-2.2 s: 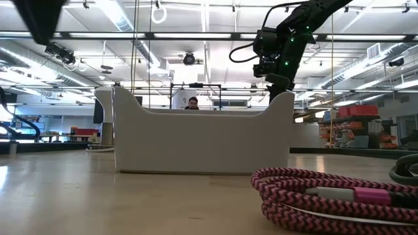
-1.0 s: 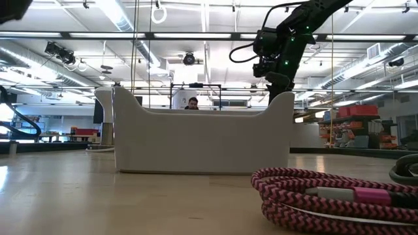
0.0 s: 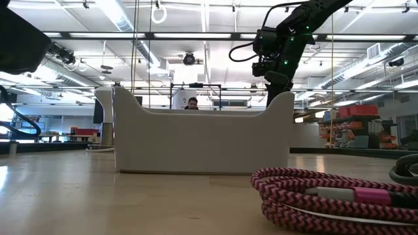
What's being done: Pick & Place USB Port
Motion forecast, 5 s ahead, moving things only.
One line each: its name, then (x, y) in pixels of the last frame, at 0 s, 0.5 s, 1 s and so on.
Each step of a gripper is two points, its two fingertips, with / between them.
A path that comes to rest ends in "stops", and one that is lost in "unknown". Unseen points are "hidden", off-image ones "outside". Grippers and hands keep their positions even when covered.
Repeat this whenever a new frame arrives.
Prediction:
thin black cable: hidden (21, 69) (51, 67) (100, 64) (150, 61) (183, 68) hidden hidden hidden hidden hidden
robot's left gripper: outside outside (99, 29)/(100, 29) (134, 30)/(135, 30) (167, 50)/(167, 50) (189, 68)/(189, 68) (206, 99)/(208, 95) (206, 88)/(208, 79) (207, 76)/(208, 65) stops
robot's right gripper: (268, 112)/(269, 112) (267, 112)/(268, 112) (265, 111)/(266, 111) (253, 98)/(253, 102) (248, 58)/(245, 66) outside/(264, 7) (305, 4)/(301, 18) (374, 10)/(362, 26) outside outside outside

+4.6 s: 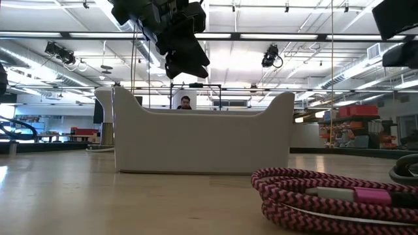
green coiled cable: hidden hidden hidden hidden hidden (401, 4) (274, 8) (221, 40) (211, 67) (201, 94) hidden
robot's right gripper: outside outside outside outside outside outside outside (199, 5)/(199, 5) (209, 67)/(209, 67) (206, 71)/(207, 75) (202, 44)/(201, 57)

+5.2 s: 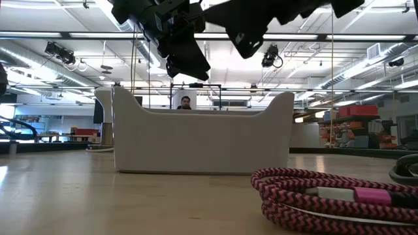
black cable with red tie: (408, 171) (408, 171) (408, 171) (408, 171) (408, 172) (410, 175) (406, 170) hidden (369, 1) (313, 12) (251, 34)
pink and black braided cable: (340, 201) (340, 201) (340, 201) (340, 201) (339, 203) (339, 207) (333, 207) (340, 208) (349, 210) stops
robot's left gripper: (208, 78)/(209, 69) (208, 78)/(209, 69) (208, 79)/(209, 71) (208, 79)/(210, 71) (210, 78)/(212, 69) (212, 76)/(214, 68) (212, 76)/(215, 68) (212, 76)/(215, 68) (212, 76)/(215, 68) (211, 78)/(215, 71) (189, 75)/(197, 77)
robot's right gripper: outside/(208, 17) outside outside outside outside outside/(397, 139) outside outside outside outside (229, 41)/(229, 42)

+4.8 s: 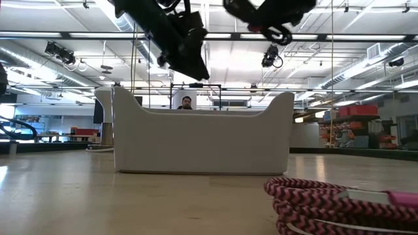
black cable with red tie: (257, 22) (241, 53) (224, 84) hidden hidden hidden hidden hidden hidden hidden hidden
robot's left gripper: (202, 79)/(209, 78) (185, 69)/(192, 72) (173, 58)/(178, 59) (169, 63)/(172, 64) (140, 76)/(137, 74) (70, 56)/(51, 39) outside outside outside outside outside
robot's right gripper: (250, 25)/(251, 27) (219, 86)/(219, 86) (212, 102)/(213, 102) (210, 101)/(213, 102) (209, 100)/(214, 103) (205, 94)/(209, 97) stops

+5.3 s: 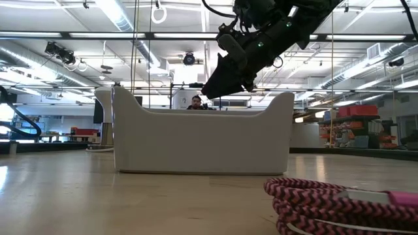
long dark cable bundle: hidden (80, 38) (152, 61) (202, 76) hidden hidden hidden hidden hidden hidden hidden
robot's left gripper: outside outside (159, 73)/(159, 73) (201, 94)/(201, 93) (197, 117)/(197, 117) (203, 107)/(203, 107) (195, 105)/(194, 107) (170, 105)/(166, 107) (139, 71)/(126, 70) outside outside
robot's right gripper: (203, 92)/(208, 96) (204, 92)/(209, 97) (229, 117)/(234, 116) (251, 122)/(255, 117) (251, 123)/(255, 118) (250, 107)/(254, 105) (285, 51)/(283, 67) outside outside/(406, 34) outside outside

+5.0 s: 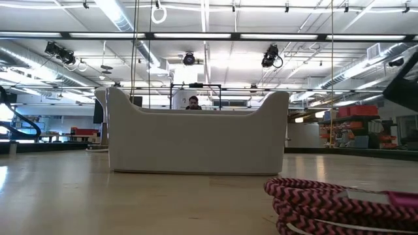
white plastic bin: (197, 136) (197, 136) (197, 136) (197, 136) (197, 136) (197, 136) (197, 136) (197, 136) (197, 136) (199, 136) (208, 136)
pink and black braided cable: (349, 210) (349, 210) (349, 210) (349, 210) (336, 135) (324, 60) (248, 35) (217, 55) (215, 65) (219, 87) (224, 95)
robot's left gripper: outside outside outside outside outside outside outside outside (197, 27)/(196, 25) (206, 46)/(206, 45) (206, 46)/(206, 46)
robot's right gripper: outside outside outside outside outside outside (239, 30)/(239, 30) (211, 53)/(211, 53) (209, 62)/(209, 62) (217, 87)/(217, 87) (227, 104)/(227, 104)

